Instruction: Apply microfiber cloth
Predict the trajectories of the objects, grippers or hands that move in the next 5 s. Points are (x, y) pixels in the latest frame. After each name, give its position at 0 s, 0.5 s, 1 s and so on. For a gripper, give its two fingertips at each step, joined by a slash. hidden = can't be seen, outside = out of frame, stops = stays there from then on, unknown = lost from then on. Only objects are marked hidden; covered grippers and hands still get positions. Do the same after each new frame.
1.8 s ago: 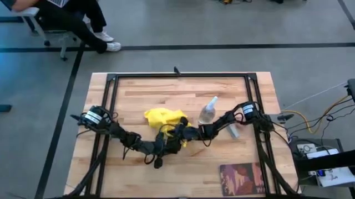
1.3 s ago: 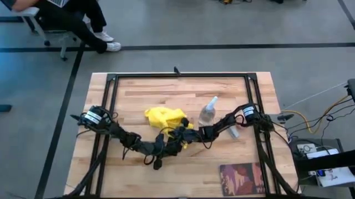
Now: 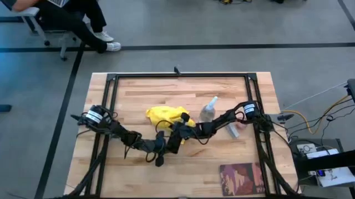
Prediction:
yellow microfiber cloth: (170, 119) (172, 127) (176, 126) (183, 131) (185, 132) (184, 132) (183, 132) (179, 139) (176, 136) stops
smartphone in pink case: (175, 142) (175, 150) (179, 150) (178, 153) (175, 152) stops
left gripper: (170, 146)/(170, 149) (171, 145)/(171, 148) (171, 145)/(171, 148) (171, 145)/(171, 148) (166, 145)/(166, 148) (165, 149)/(165, 152) (164, 153)/(164, 156) (168, 146)/(168, 150) (161, 149)/(161, 152) (167, 150)/(167, 153) (169, 144)/(169, 148)
right gripper: (172, 131)/(171, 134) (171, 144)/(171, 147) (184, 145)/(183, 148) (192, 155)/(192, 158) (192, 154)/(191, 156) (188, 151)/(187, 153) (183, 148)/(183, 151) (170, 151)/(170, 154) (174, 144)/(174, 146) stops

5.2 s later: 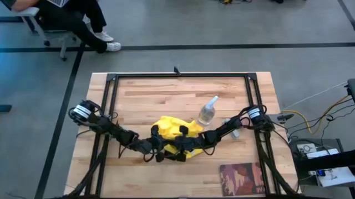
yellow microfiber cloth: (176, 135) (176, 135) (177, 135) (175, 135) (175, 135) (176, 132) (177, 129) (177, 128) (177, 129) (177, 130) (178, 126)
left gripper: (169, 142)/(170, 145) (169, 142)/(169, 145) (167, 143)/(167, 145) (163, 151)/(163, 154) (166, 154)/(166, 157) (168, 153)/(168, 156) stops
right gripper: (173, 144)/(173, 146) (174, 144)/(174, 147) (173, 146)/(173, 148) (168, 149)/(168, 151) (166, 149)/(166, 152) (169, 145)/(169, 148) (173, 141)/(173, 144) (174, 139)/(174, 142) (172, 144)/(171, 146) (170, 147)/(170, 150) (175, 136)/(174, 139)

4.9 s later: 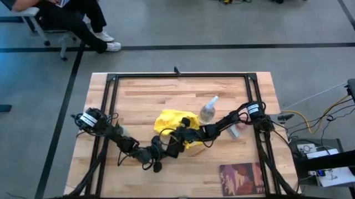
yellow microfiber cloth: (177, 126) (180, 125) (182, 125) (184, 125) (184, 123) (180, 130) (179, 130) (178, 130) (176, 131) (174, 136) (171, 141)
smartphone in pink case: (176, 146) (176, 148) (176, 148) (175, 149) (175, 148) (171, 147) (171, 146) (171, 145) (171, 145) (169, 146) (167, 148)
clear spray bottle: (207, 112) (207, 112) (212, 111) (216, 109) (219, 107) stops
left gripper: (169, 152)/(169, 155) (169, 152)/(169, 155) (168, 153)/(168, 155) (166, 153)/(166, 156) (166, 153)/(166, 155) (161, 150)/(162, 153) (161, 149)/(162, 152) (161, 148)/(162, 151) (161, 147)/(161, 150) (161, 145)/(161, 148) (160, 144)/(161, 146)
right gripper: (174, 136)/(172, 139) (180, 136)/(179, 139) (180, 137)/(179, 140) (181, 138)/(180, 141) (194, 134)/(192, 137) (183, 142)/(182, 144) (181, 140)/(180, 142) (180, 138)/(179, 140) (178, 138)/(177, 141) (172, 148)/(172, 151) (167, 158)/(168, 161)

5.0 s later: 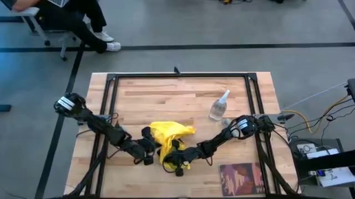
yellow microfiber cloth: (171, 141) (169, 138) (167, 134) (165, 132) (165, 132) (165, 131) (164, 128) (165, 124) (165, 121) (165, 119) (166, 118)
smartphone in pink case: (167, 148) hidden hidden hidden hidden (165, 141) (165, 139) (165, 135) (166, 131) stops
left gripper: (160, 144)/(161, 146) (158, 149)/(159, 152) (156, 154)/(156, 157) (156, 156)/(157, 158) (161, 150)/(161, 153) (163, 147)/(164, 150) (164, 143)/(165, 145) (164, 138)/(165, 141) (164, 134)/(165, 136) stops
right gripper: (167, 158)/(168, 161) (164, 151)/(164, 154) (160, 144)/(160, 147) (158, 141)/(158, 143) (158, 141)/(158, 144) (158, 142)/(158, 144) (160, 138)/(160, 141) (161, 133)/(161, 136) (162, 128)/(163, 131) (164, 126)/(164, 129) (165, 124)/(165, 126)

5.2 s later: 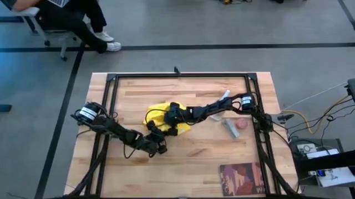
yellow microfiber cloth: (167, 117) (175, 114) (174, 116) (174, 117) (174, 117) (174, 118) (175, 120) stops
smartphone in pink case: (168, 129) (169, 131) (168, 131) (169, 133) (169, 135) (168, 136) (168, 138) (169, 139) (170, 138) (170, 143) (169, 146)
left gripper: (165, 132)/(166, 134) (162, 134)/(164, 136) (159, 128)/(161, 132) (164, 130)/(165, 133) (167, 132)/(167, 136) (162, 137)/(161, 139) (160, 137)/(165, 142) (165, 137)/(170, 143) (167, 136)/(169, 143) (162, 138)/(167, 147) (158, 140)/(160, 155)
right gripper: (166, 122)/(166, 125) (176, 121)/(176, 124) (178, 129)/(179, 132) (177, 131)/(178, 134) (177, 133)/(178, 136) (176, 134)/(177, 136) (176, 133)/(177, 136) (177, 133)/(178, 136) (178, 132)/(179, 134) (180, 128)/(181, 131) (181, 128)/(181, 131)

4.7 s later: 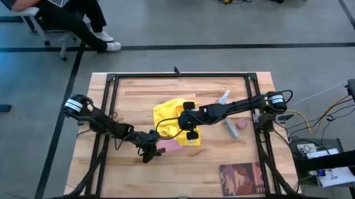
yellow microfiber cloth: (176, 121) (176, 121) (174, 128) (173, 134) (172, 136) (172, 135) (172, 133) (172, 134) (172, 136) (171, 139) (171, 142)
smartphone in pink case: (169, 145) (169, 147) (168, 149) hidden (164, 159) (164, 159) (165, 159) (163, 158) (161, 157) (160, 157) hidden
left gripper: (159, 139)/(165, 150) (156, 141)/(156, 158) (158, 143)/(161, 155) (157, 146)/(159, 157) (156, 148)/(157, 154) (157, 149)/(157, 152) (157, 149)/(158, 153) (156, 149)/(156, 152) stops
right gripper: (181, 126)/(182, 129) (180, 130)/(181, 133) (172, 143)/(173, 146) (165, 150)/(166, 153) (162, 151)/(163, 154) (162, 147)/(162, 150) (161, 140)/(161, 143) (161, 145)/(161, 148) (160, 150)/(160, 152) (158, 153)/(158, 156) (155, 156)/(155, 159)

